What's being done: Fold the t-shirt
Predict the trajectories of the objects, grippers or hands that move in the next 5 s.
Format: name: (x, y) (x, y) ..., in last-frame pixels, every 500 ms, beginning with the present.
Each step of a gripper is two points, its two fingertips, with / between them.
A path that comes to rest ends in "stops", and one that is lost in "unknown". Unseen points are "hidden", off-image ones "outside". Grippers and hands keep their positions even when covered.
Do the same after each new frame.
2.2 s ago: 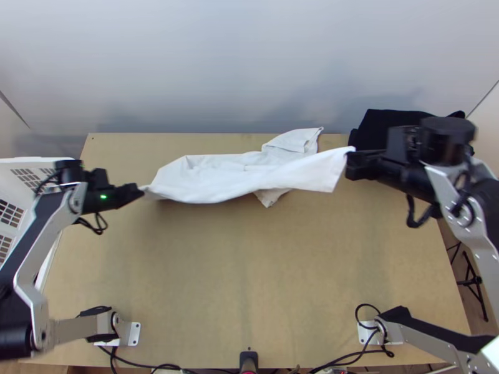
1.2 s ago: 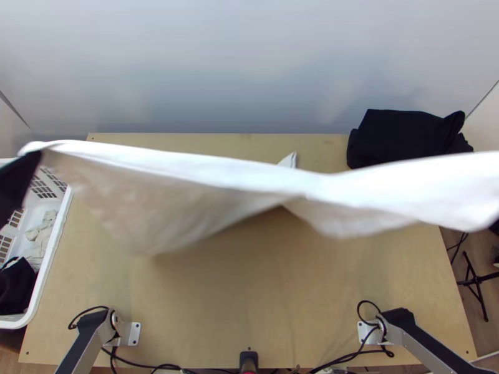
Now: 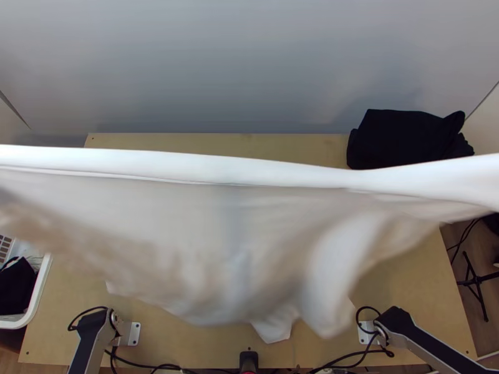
white t-shirt: (246, 226) (223, 217) (211, 219) (212, 214) (211, 215) (211, 215) (211, 217) (213, 220) stops
robot's left gripper: outside (20, 142)/(20, 142) (83, 152)/(83, 152) (99, 140)/(99, 140) (100, 121)/(100, 121) (113, 130)/(113, 130) (116, 154)/(116, 154) (115, 164)/(115, 164) (113, 174)/(126, 174) (104, 194)/(123, 192) (111, 227)/(128, 234)
robot's right gripper: outside (433, 131)/(433, 131) (346, 136)/(346, 136) (340, 114)/(340, 114) (325, 98)/(325, 98) (312, 110)/(312, 110) (304, 145)/(304, 145) (301, 164)/(301, 164) (287, 202)/(302, 198) (277, 223)/(302, 214) (276, 275)/(298, 259)

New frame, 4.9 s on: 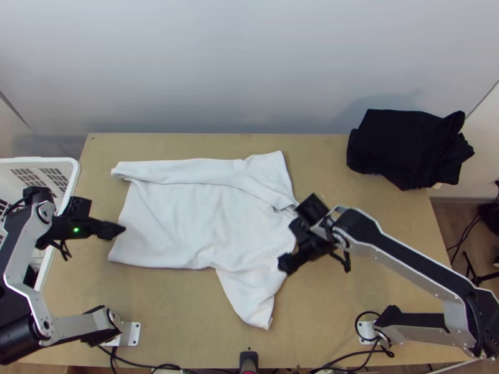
white t-shirt: (214, 223) (214, 223) (214, 223) (214, 223) (214, 223) (214, 222) (214, 222) (214, 222) (214, 221) (216, 219) (214, 201)
robot's left gripper: (111, 222)/(129, 227) (110, 241)/(123, 249) (113, 246)/(125, 252) (114, 245)/(126, 251) (116, 245)/(128, 251) (116, 247)/(128, 253) (113, 253)/(125, 259) (112, 252)/(124, 259) (114, 255)/(126, 262) (121, 240)/(121, 240) (113, 196)/(113, 196)
robot's right gripper: (277, 265)/(299, 251) (273, 307)/(291, 285) (264, 324)/(279, 301) (255, 336)/(270, 314) (256, 320)/(257, 318) (255, 313)/(255, 313) (255, 310)/(255, 309) (254, 307)/(255, 306) (253, 305)/(254, 305) (253, 302)/(253, 302) (257, 232)/(258, 231)

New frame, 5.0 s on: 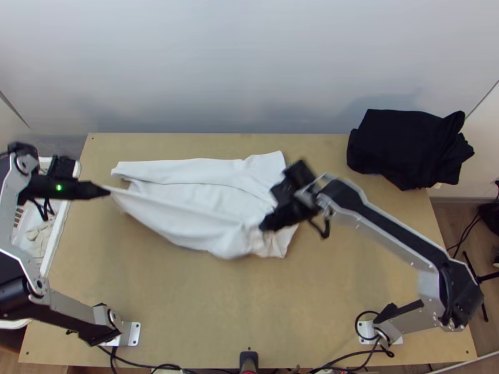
white t-shirt: (214, 201) (215, 190) (213, 185) (213, 186) (212, 186) (212, 186) (212, 186) (212, 186) (213, 186) (215, 183) (220, 180)
robot's left gripper: (113, 196)/(113, 196) (112, 159)/(112, 159) (116, 169)/(116, 169) (128, 177)/(128, 177) (114, 169)/(128, 158) (113, 179)/(126, 169) (119, 184)/(132, 175) (115, 176)/(127, 168) (128, 179)/(141, 172) (147, 174)/(148, 174) (157, 144)/(158, 144)
robot's right gripper: (257, 232)/(258, 231) (284, 173)/(284, 173) (298, 158)/(298, 158) (285, 173)/(286, 173) (274, 172)/(294, 167) (278, 169)/(302, 164) (277, 173)/(301, 166) (274, 180)/(299, 173) (274, 184)/(299, 177) (278, 190)/(303, 184) (284, 203)/(308, 197)

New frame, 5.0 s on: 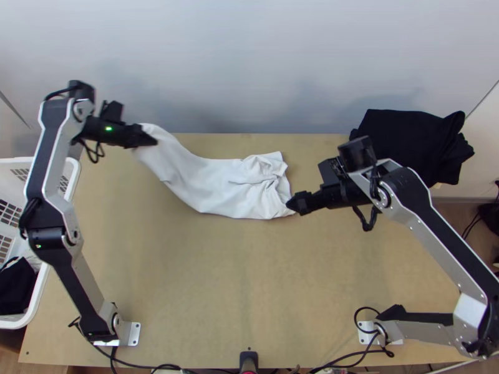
white t-shirt: (220, 180) (233, 181) (245, 184) (249, 186) stops
robot's left gripper: (157, 144)/(158, 144) (201, 151)/(201, 151) (241, 160)/(242, 160) (263, 170)/(273, 176) (269, 150)/(291, 154) (225, 145)/(247, 150) (192, 157)/(214, 165) (172, 160)/(195, 166) (164, 159)/(187, 165) (151, 162)/(174, 166) (144, 170)/(167, 174)
robot's right gripper: (284, 203)/(308, 197) (296, 217)/(320, 210) (304, 225)/(328, 220) (305, 228)/(329, 223) (303, 233)/(327, 229) (297, 224)/(317, 225) (288, 206)/(306, 212) (271, 179)/(288, 188) (253, 184)/(271, 190) (266, 180)/(284, 184) (273, 170)/(274, 170)

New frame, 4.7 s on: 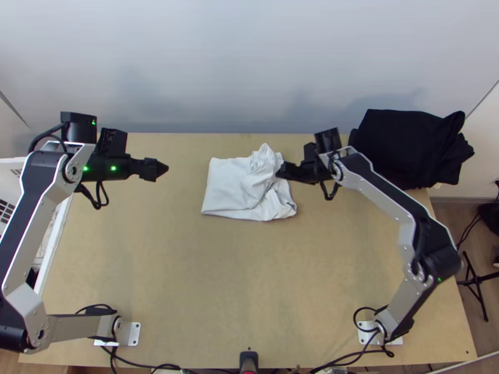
robot's left gripper: (149, 165)/(172, 169) (140, 175)/(163, 179) (133, 190)/(156, 195) (130, 196)/(153, 202) (133, 196)/(156, 203) (134, 200)/(157, 207) (132, 206)/(155, 213) (132, 209)/(155, 217) (132, 210)/(156, 217) (129, 205)/(154, 212) (126, 198)/(151, 205)
robot's right gripper: (273, 175)/(290, 178) (258, 172)/(258, 172) (230, 166)/(230, 166) (248, 173)/(248, 173) (279, 181)/(279, 181) (292, 205)/(292, 205) (301, 208)/(301, 208) (300, 218)/(316, 219) (288, 218)/(308, 222) (279, 201)/(297, 207) (264, 194)/(283, 200)

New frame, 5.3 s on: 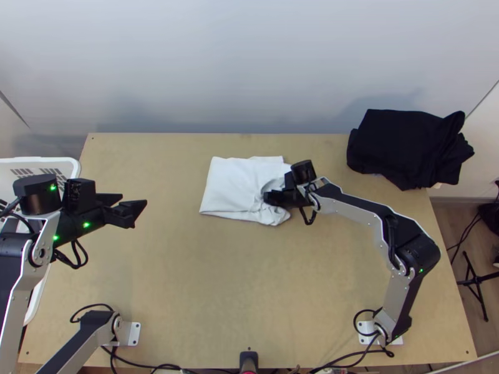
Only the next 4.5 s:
white t-shirt: (248, 189) (270, 169) (326, 112) (392, 78) (422, 108) (426, 127) (426, 132) stops
robot's left gripper: (125, 196)/(150, 203) (125, 198)/(151, 205) (126, 205)/(151, 212) (127, 210)/(152, 216) (128, 213)/(153, 220) (125, 213)/(150, 221) (123, 214)/(148, 221) (122, 210)/(148, 218) (120, 206)/(145, 212) (111, 211)/(137, 213)
robot's right gripper: (265, 204)/(269, 205) (283, 166)/(285, 166) (327, 95)/(330, 96) (411, 57)/(414, 59) (446, 94)/(450, 96) (425, 137)/(429, 138) (427, 141)/(434, 144) (425, 137)/(450, 148) (410, 164)/(438, 173) (372, 201)/(400, 204)

